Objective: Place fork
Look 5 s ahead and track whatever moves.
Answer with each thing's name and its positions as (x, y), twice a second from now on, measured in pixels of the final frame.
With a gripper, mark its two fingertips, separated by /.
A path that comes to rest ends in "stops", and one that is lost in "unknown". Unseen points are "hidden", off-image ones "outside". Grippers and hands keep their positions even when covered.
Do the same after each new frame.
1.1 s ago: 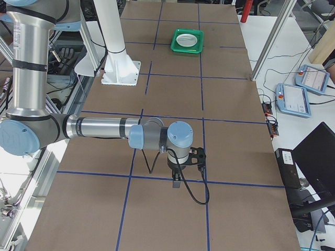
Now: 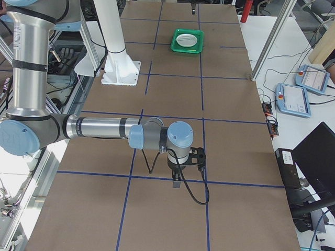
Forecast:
pale plastic fork: (187, 40) (187, 40) (187, 40) (187, 40) (187, 40) (187, 40) (187, 38) (186, 36) (186, 34) (187, 32) (188, 30)
right gripper: (193, 14)/(193, 13) (193, 27)/(193, 25) (191, 34)/(191, 32) (190, 38)/(190, 36) (188, 41)/(188, 39) (187, 41)/(187, 40) (187, 39)/(187, 37) (187, 36)/(187, 35) (187, 34)/(187, 33) (188, 32)/(188, 31) (189, 31)/(189, 30)

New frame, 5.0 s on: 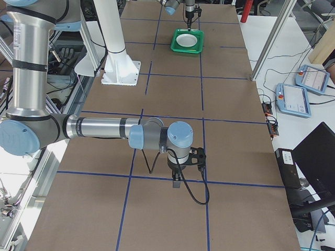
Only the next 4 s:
pale plastic fork: (188, 30) (191, 24) (194, 18) hidden hidden hidden hidden hidden hidden
right gripper: (189, 31)/(189, 30) (192, 25)/(192, 24) (195, 19)/(195, 18) outside outside outside outside outside outside

